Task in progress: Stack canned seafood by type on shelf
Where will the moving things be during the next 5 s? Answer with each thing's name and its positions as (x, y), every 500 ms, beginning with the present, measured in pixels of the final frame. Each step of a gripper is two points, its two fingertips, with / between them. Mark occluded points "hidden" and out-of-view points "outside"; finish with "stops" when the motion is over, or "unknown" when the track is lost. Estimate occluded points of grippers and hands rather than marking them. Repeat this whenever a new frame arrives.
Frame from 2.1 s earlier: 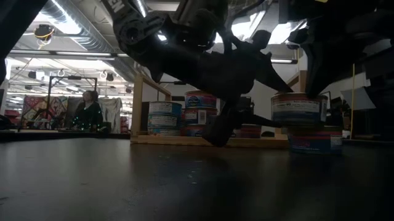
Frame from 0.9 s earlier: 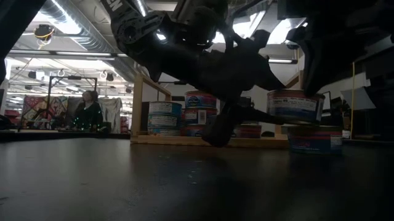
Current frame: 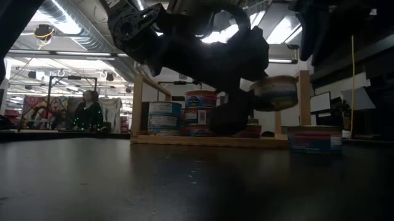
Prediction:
red and blue salmon can: (274, 93) (257, 95) (252, 101) (247, 107) (242, 112) (241, 112) (242, 114) stops
left gripper: (268, 77)/(273, 107) (254, 82)/(255, 108) (250, 88)/(250, 113) (246, 94)/(244, 118) (243, 100)/(239, 123) (245, 98)/(240, 123) (248, 101)/(248, 122) (253, 104)/(256, 120) (265, 98)/(270, 121) stops
right gripper: (303, 60)/(315, 66) (305, 61)/(316, 59) (303, 61)/(315, 62) (302, 61)/(313, 64) (300, 61)/(311, 67) (300, 67)/(313, 73) (300, 67)/(313, 73) (300, 68)/(313, 74) (313, 88)/(326, 90) (319, 116)/(332, 120) (322, 130)/(335, 136)

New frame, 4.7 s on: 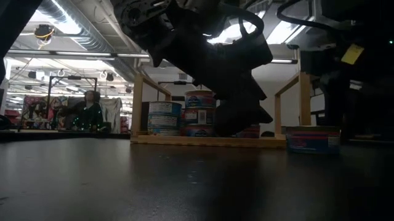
red and blue salmon can: (313, 140) (308, 140) (305, 140) (295, 136) (281, 125) (275, 115) (273, 107) (273, 104) (273, 98) (267, 85) (250, 88)
left gripper: (267, 98)/(273, 120) (267, 98)/(273, 120) (269, 98)/(276, 120) (272, 96)/(278, 120) (277, 92)/(279, 118) (277, 89)/(277, 118) (273, 86)/(273, 120) (268, 82)/(271, 120) (268, 76)/(271, 114) (263, 66)/(268, 98) (251, 73)/(252, 100)
right gripper: (323, 130)/(336, 134) (322, 131)/(335, 138) (314, 128)/(321, 134) (301, 123)/(306, 128) (283, 110)/(288, 114) (277, 97)/(281, 103) (276, 87)/(280, 92) (276, 82)/(281, 88) (281, 74)/(289, 79) (293, 57)/(302, 57) (292, 53)/(301, 54)

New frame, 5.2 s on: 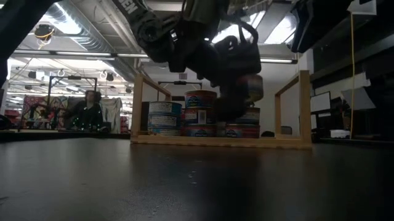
red and blue salmon can: (244, 89) (243, 95) (244, 95) (244, 95) (244, 93) (243, 93) (243, 93) (242, 94) (241, 94) (242, 97) (242, 98)
left gripper: (247, 75)/(246, 101) (244, 83)/(242, 106) (244, 83)/(243, 106) (244, 82)/(244, 106) (244, 80)/(247, 104) (243, 80)/(247, 104) (244, 79)/(248, 103) (244, 79)/(249, 102) (244, 79)/(250, 101) (247, 80)/(251, 99) (236, 68)/(239, 85)
right gripper: (292, 52)/(300, 53) (291, 51)/(299, 53) (279, 57)/(285, 60) (263, 65)/(266, 69) (250, 76)/(254, 79) (246, 79)/(249, 83) (247, 80)/(250, 84) (248, 81)/(251, 84) (249, 82)/(253, 85) (248, 83)/(252, 88) (271, 62)/(277, 69)

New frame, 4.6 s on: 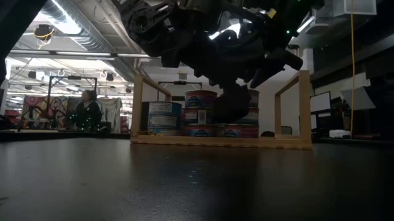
light blue tuna can: hidden hidden hidden hidden hidden hidden hidden (389, 150) (352, 147) (301, 145) (279, 143)
left gripper: (247, 80)/(251, 98) (233, 65)/(236, 82) (218, 50)/(221, 66) (215, 46)/(218, 61) (217, 47)/(220, 61) (217, 47)/(220, 61) (217, 47)/(220, 61) (217, 47)/(220, 61) (217, 47)/(220, 61) (217, 46)/(221, 59) (219, 38)/(221, 53)
right gripper: (248, 83)/(252, 88) (277, 57)/(284, 64) (306, 30)/(315, 39) outside outside outside outside outside (360, 134)/(382, 144) (320, 134)/(334, 143) (291, 133)/(299, 140)

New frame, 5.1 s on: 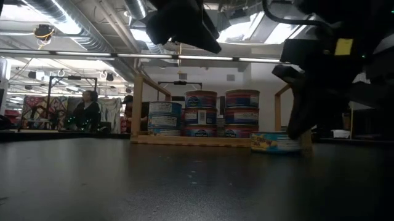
light blue tuna can: (276, 142) (253, 118) (230, 93) (220, 80) (213, 70) (202, 65) (183, 69) (170, 77) (168, 85) (163, 91) (166, 93)
left gripper: (219, 36)/(221, 51) (218, 45)/(217, 61) (217, 55)/(213, 72) (213, 51)/(209, 70) (207, 43)/(205, 65) (197, 42)/(196, 64) (181, 50)/(181, 70) (171, 61)/(171, 79) (169, 69)/(169, 87) (164, 77)/(163, 95) (166, 79)/(165, 95)
right gripper: (287, 133)/(293, 139) (262, 105)/(268, 111) (238, 77)/(243, 83) (228, 61)/(233, 66) (222, 47)/(227, 52) (218, 39)/(223, 44) outside outside outside (307, 22)/(317, 28) (315, 31)/(324, 21)

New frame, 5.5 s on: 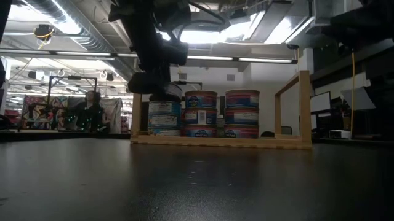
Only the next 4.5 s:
left gripper: (169, 79)/(164, 94) (173, 79)/(169, 93) (150, 48)/(146, 60) (127, 18)/(123, 28) (108, 22)/(110, 36) (99, 28)/(105, 41) (98, 35)/(105, 45) (103, 48)/(108, 55) (106, 52)/(108, 59) (106, 52)/(108, 59)
right gripper: (320, 31)/(331, 21) (321, 31)/(331, 21) (340, 20)/(344, 30) (360, 9)/(356, 40) (333, 42)/(343, 66) (321, 55)/(337, 76) stops

